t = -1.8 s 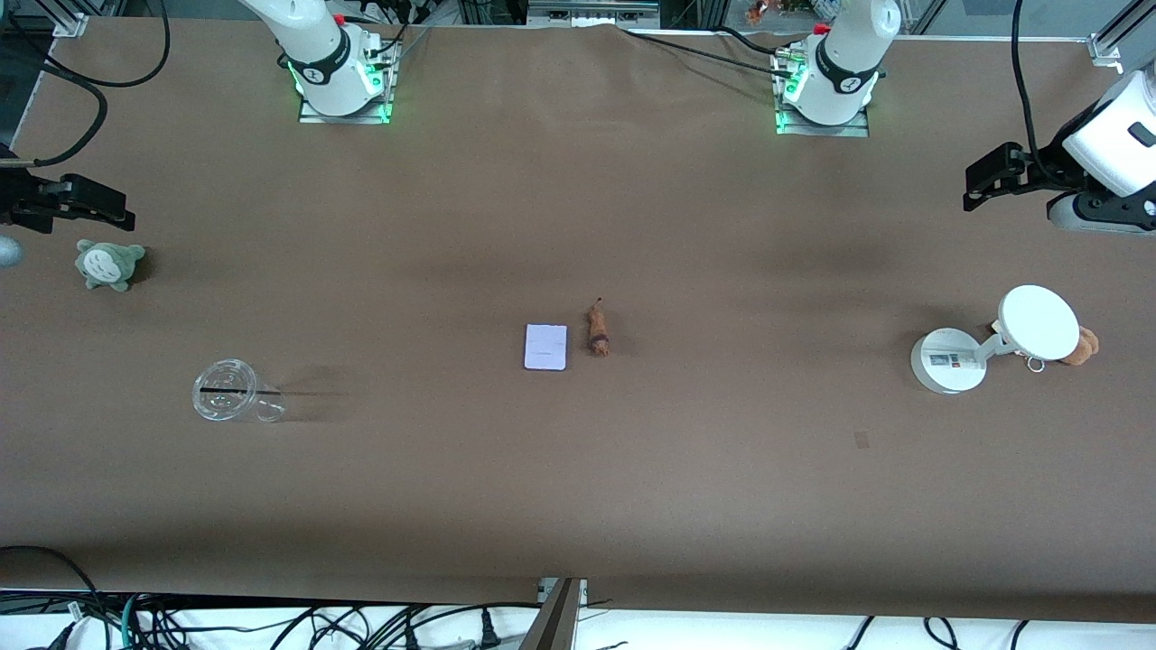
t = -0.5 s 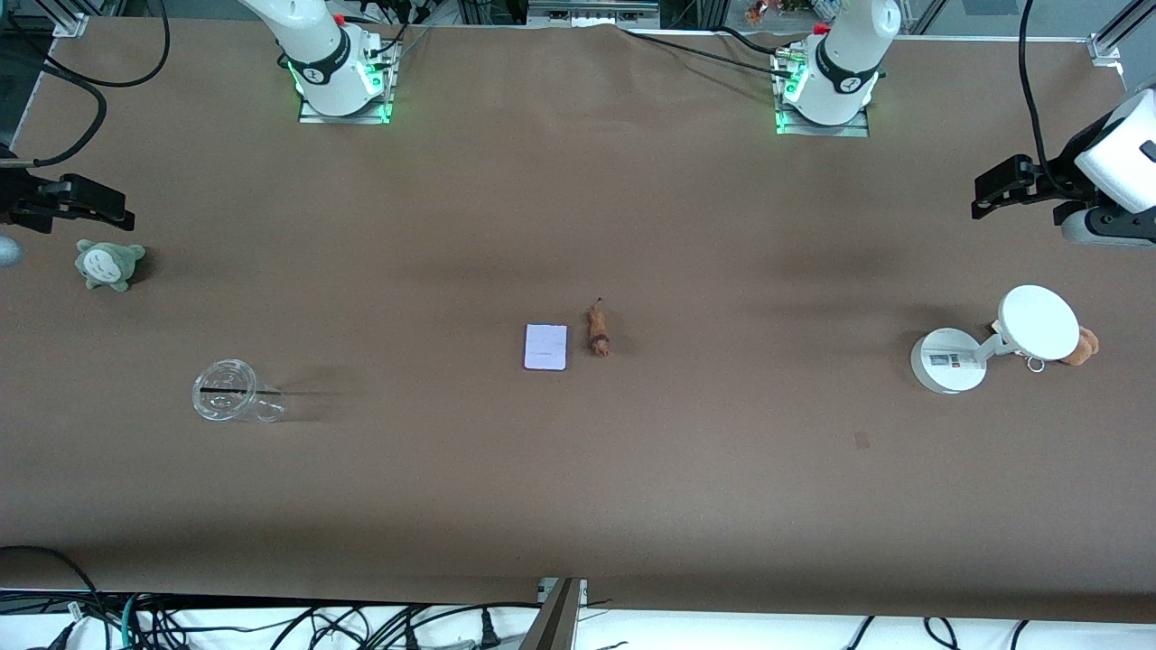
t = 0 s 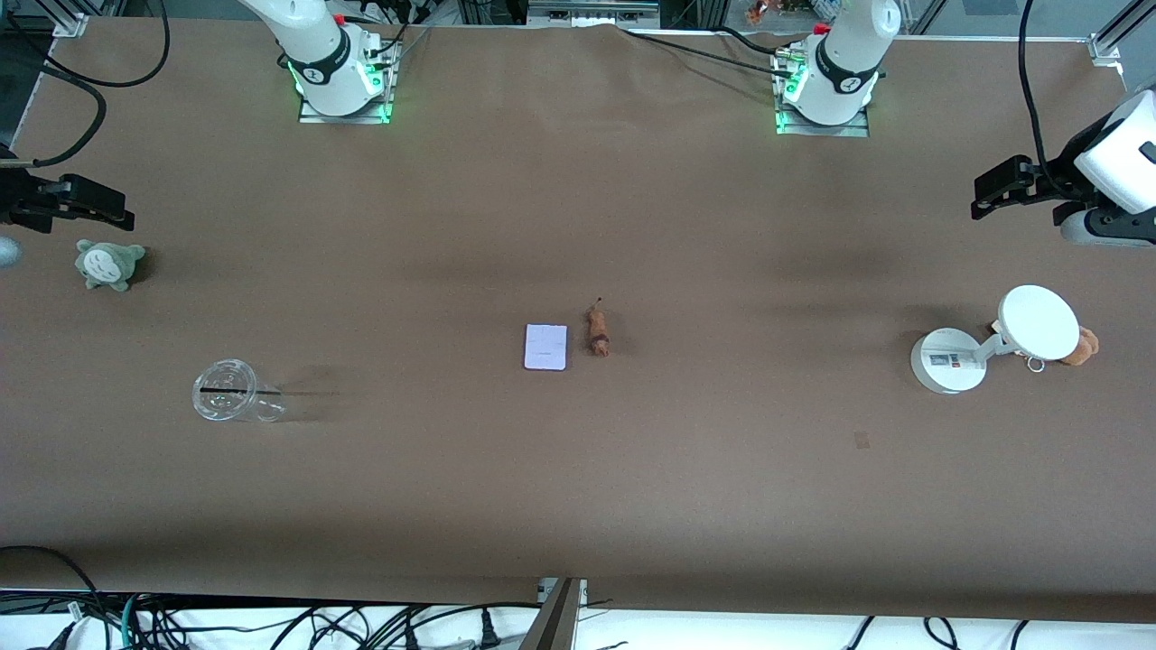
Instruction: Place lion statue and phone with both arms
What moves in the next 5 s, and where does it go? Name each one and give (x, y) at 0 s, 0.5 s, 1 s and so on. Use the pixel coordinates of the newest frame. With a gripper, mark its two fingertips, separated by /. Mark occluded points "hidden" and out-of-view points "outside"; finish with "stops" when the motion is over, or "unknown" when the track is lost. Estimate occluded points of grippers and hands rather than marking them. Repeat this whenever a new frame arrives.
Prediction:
robot's left gripper: (976, 212)/(1051, 217) (975, 213)/(1051, 218) (978, 215)/(1053, 219) (978, 215)/(1053, 219) (963, 214)/(1038, 221) (929, 225)/(1003, 237) (928, 247)/(1003, 258) (930, 270)/(1003, 279) (886, 265)/(964, 282) (736, 265)/(806, 262) (636, 314)/(695, 304)

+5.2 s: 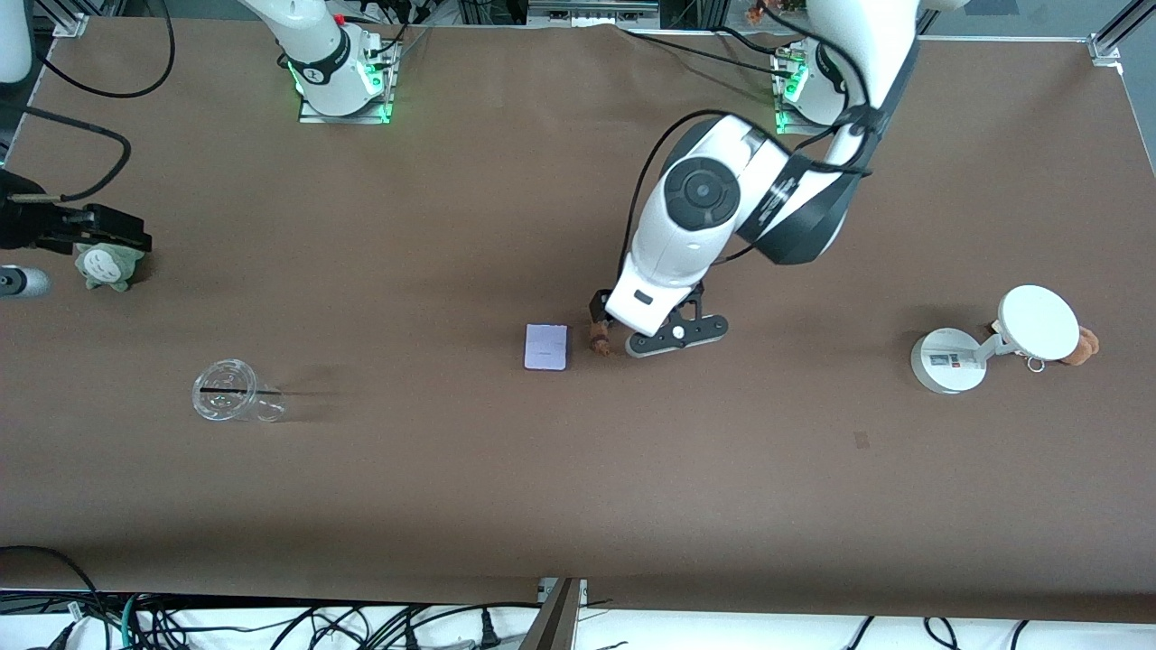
brown lion statue: (598, 329) hidden hidden hidden hidden hidden hidden hidden hidden (858, 390) (858, 390)
robot's left gripper: (609, 321)/(664, 309) (586, 334)/(637, 320) (570, 338)/(616, 323) (577, 338)/(607, 329) (608, 348)/(624, 343) (696, 370)/(713, 366) (786, 392)/(804, 391) (824, 401)/(842, 401) (854, 402)/(872, 402) (853, 401)/(871, 401) (843, 394)/(878, 395)
robot's right gripper: (76, 248)/(148, 246) (130, 278)/(194, 274) (235, 335)/(295, 329) (283, 359)/(340, 358) (324, 366)/(379, 366) (362, 371)/(416, 374) (420, 372)/(470, 379) (454, 371)/(503, 378) (472, 374)/(520, 381) (513, 356)/(559, 363) (529, 349)/(575, 354)

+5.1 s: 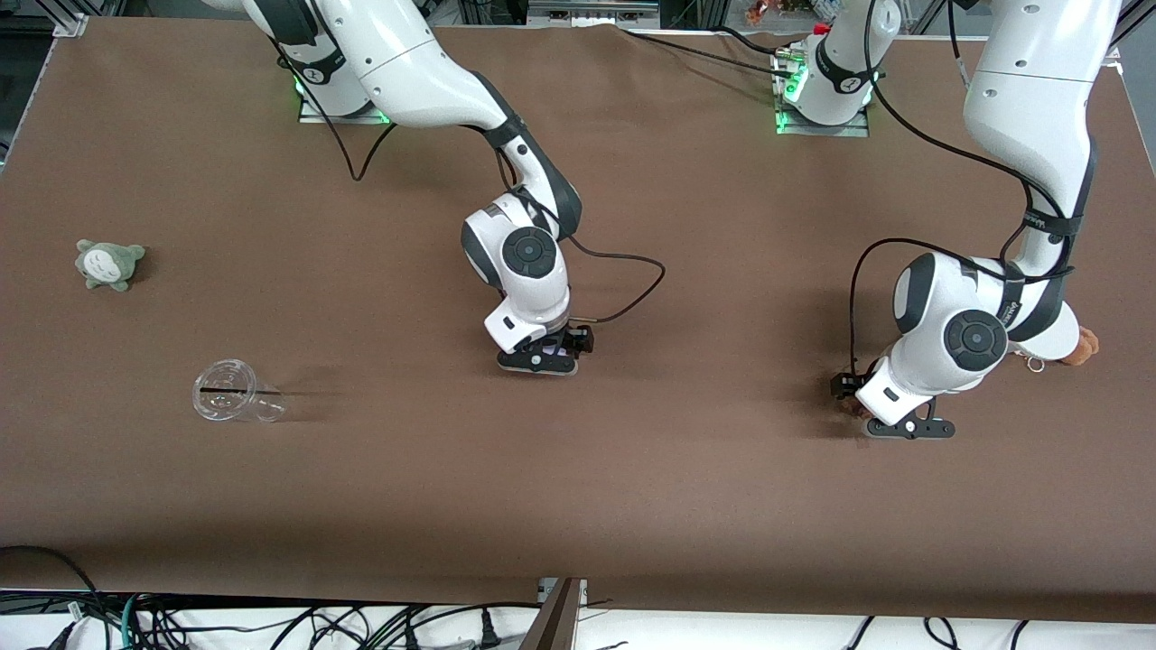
lavender folded phone: (546, 347) (546, 347) (546, 347) (546, 347) (508, 362) (441, 389) (381, 408) (348, 398) (332, 395) stops
robot's left gripper: (841, 394)/(882, 395) (846, 386)/(900, 388) (866, 353)/(926, 356) (919, 274)/(989, 275) (944, 250)/(1018, 253) (953, 249)/(1028, 251) (956, 242)/(1031, 244) stops
robot's right gripper: (528, 350)/(574, 354) (525, 352)/(572, 356) (523, 352)/(570, 356) (520, 352)/(566, 356) (523, 354)/(562, 357) (445, 397)/(485, 399) (358, 415)/(401, 414) (320, 405)/(364, 402) (306, 404)/(349, 401) stops

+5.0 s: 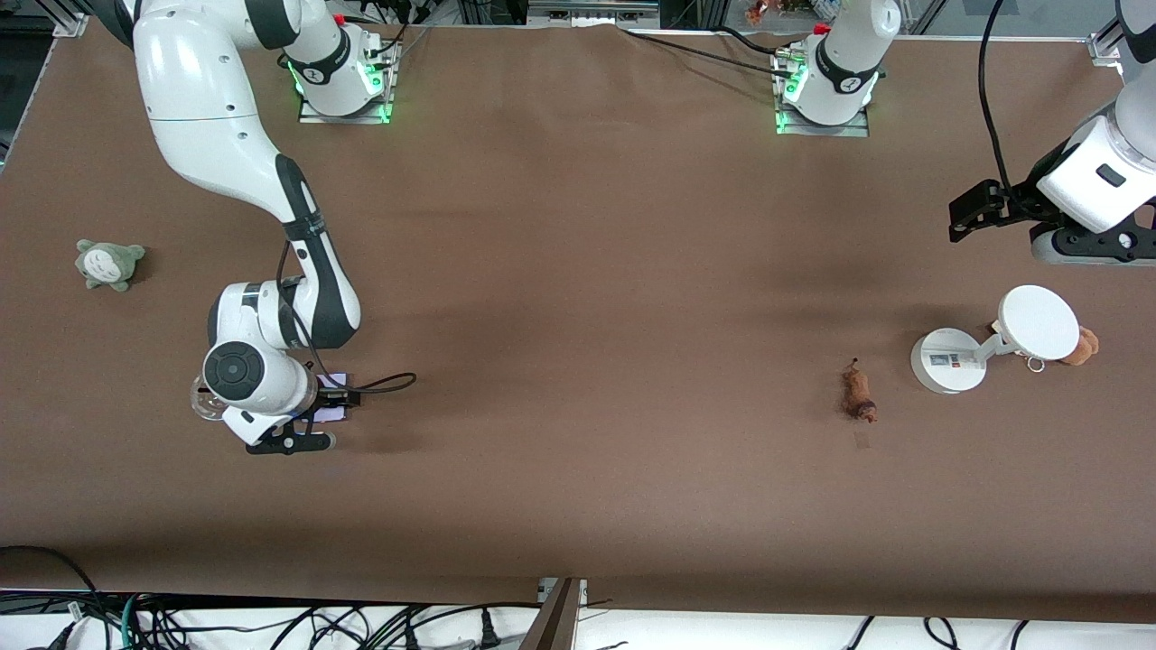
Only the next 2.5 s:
robot's right gripper: (299, 405)/(346, 403) (291, 416)/(342, 413) (259, 394)/(316, 391) (188, 325)/(253, 322) (117, 246)/(188, 247) (80, 203)/(154, 203)

